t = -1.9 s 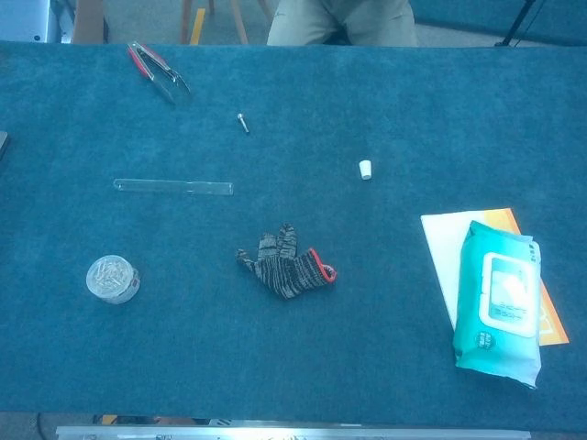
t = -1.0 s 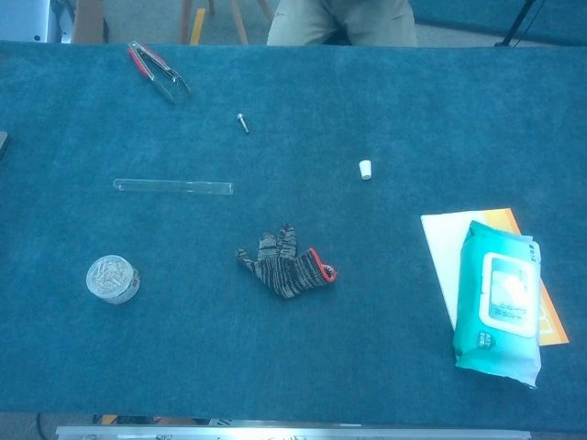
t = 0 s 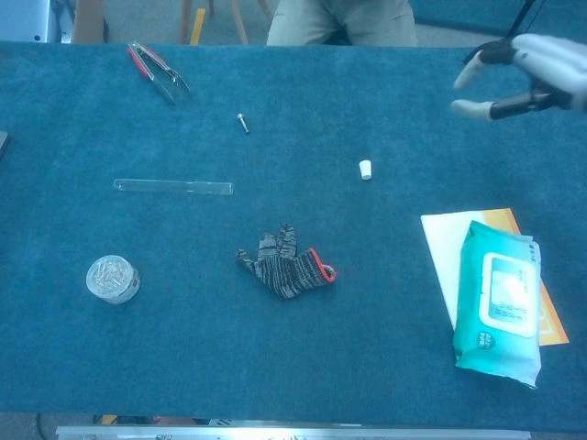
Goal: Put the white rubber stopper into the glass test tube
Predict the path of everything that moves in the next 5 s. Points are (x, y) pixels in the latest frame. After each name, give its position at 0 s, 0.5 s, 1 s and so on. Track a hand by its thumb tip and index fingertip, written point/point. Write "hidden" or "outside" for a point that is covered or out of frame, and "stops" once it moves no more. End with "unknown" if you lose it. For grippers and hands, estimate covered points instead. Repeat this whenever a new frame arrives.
left robot hand: outside outside outside outside outside outside outside outside (17, 159)/(25, 108) (84, 178)/(103, 132) (150, 180)/(150, 152)
right robot hand: (453, 105)/(456, 86) (394, 142)/(402, 126) (363, 162)/(375, 148) (357, 170)/(368, 158) (355, 176)/(365, 163) (356, 182)/(365, 169) (359, 183)/(368, 168) (371, 139)/(372, 115) (405, 81)/(405, 51) (435, 50)/(435, 20) (450, 48)/(449, 18)

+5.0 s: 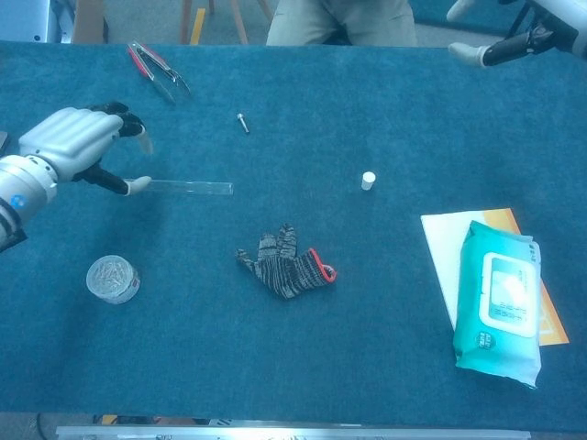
glass test tube: (173, 187) (173, 187) (173, 187) (173, 187) (173, 188) (175, 189) (175, 174) (167, 156) (159, 151) (152, 152) (145, 154)
left robot hand: (150, 180)/(150, 152) (175, 184)/(168, 164) (172, 193)/(176, 172) (173, 194)/(178, 176) (174, 194)/(178, 180) (176, 197)/(180, 184) (174, 182)/(176, 168) (165, 167)/(166, 151) (156, 163)/(158, 145) (149, 163)/(151, 146) (143, 165)/(144, 148)
right robot hand: (450, 48)/(449, 18) (462, 48)/(461, 18) (474, 44)/(474, 15) (482, 41)/(480, 12) (486, 39)/(485, 10) (494, 36)/(493, 5) (493, 43)/(492, 13) (473, 87)/(462, 58) (433, 137)/(420, 114) (401, 170)/(389, 151) (384, 183)/(373, 165)

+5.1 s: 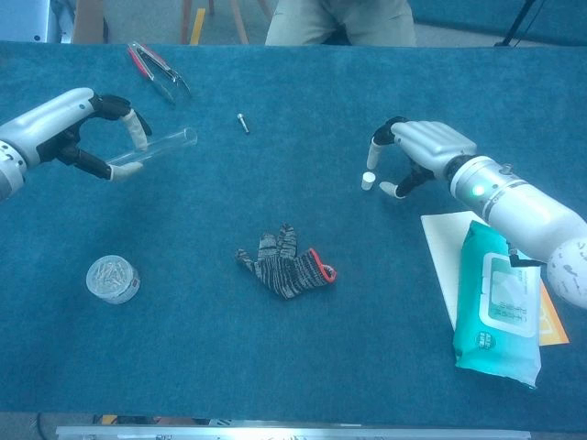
white rubber stopper: (368, 181) (368, 181) (368, 181) (368, 180) (367, 179) (359, 148) (326, 93) (280, 68) (259, 79) (256, 90) (255, 96)
glass test tube: (143, 154) (142, 153) (139, 152) (139, 153) (139, 153) (147, 153) (165, 149) (185, 146) (192, 143) stops
left robot hand: (141, 165)/(143, 148) (140, 165)/(142, 148) (138, 164)/(139, 148) (137, 165)/(139, 148) (137, 165)/(139, 148) (144, 164)/(146, 148) (161, 162)/(163, 146) (181, 161)/(184, 145) (191, 158)/(193, 143) stops
right robot hand: (382, 185)/(371, 167) (371, 186)/(362, 169) (367, 185)/(360, 170) (366, 186)/(361, 174) (366, 184)/(362, 173) (359, 153)/(355, 141) (328, 98)/(321, 84) (282, 73)/(273, 57) (262, 85)/(251, 69) (260, 95)/(249, 80) (258, 101)/(247, 86)

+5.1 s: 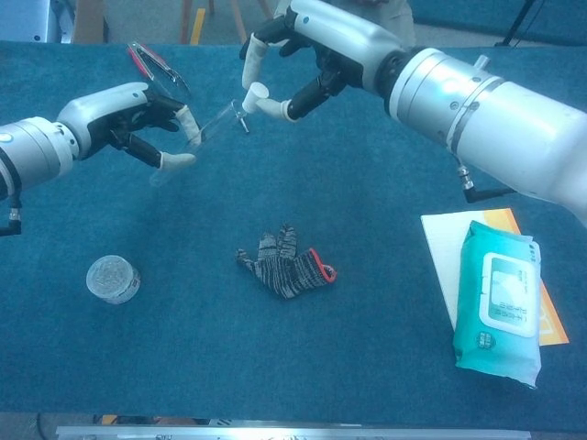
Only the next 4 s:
white rubber stopper: (255, 97) (249, 102) (244, 106) (240, 111) (246, 120) (251, 138) (234, 153) (215, 182) (208, 188)
glass test tube: (195, 144) (202, 148) (205, 150) (201, 149) (196, 148) (184, 150) (168, 153) (156, 176) (152, 183)
left robot hand: (194, 159)/(196, 143) (200, 160)/(202, 146) (203, 162)/(205, 148) (202, 160)/(203, 146) (198, 158)/(199, 145) (188, 159)/(190, 146) (170, 162)/(171, 150) (156, 181)/(158, 168) (142, 181)/(156, 142)
right robot hand: (258, 103)/(247, 87) (253, 106)/(243, 91) (248, 111)/(238, 96) (244, 117)/(234, 102) (245, 118)/(230, 94) (266, 102)/(242, 64) (309, 68)/(284, 24) (372, 47)/(351, 3) (425, 47)/(402, 1)

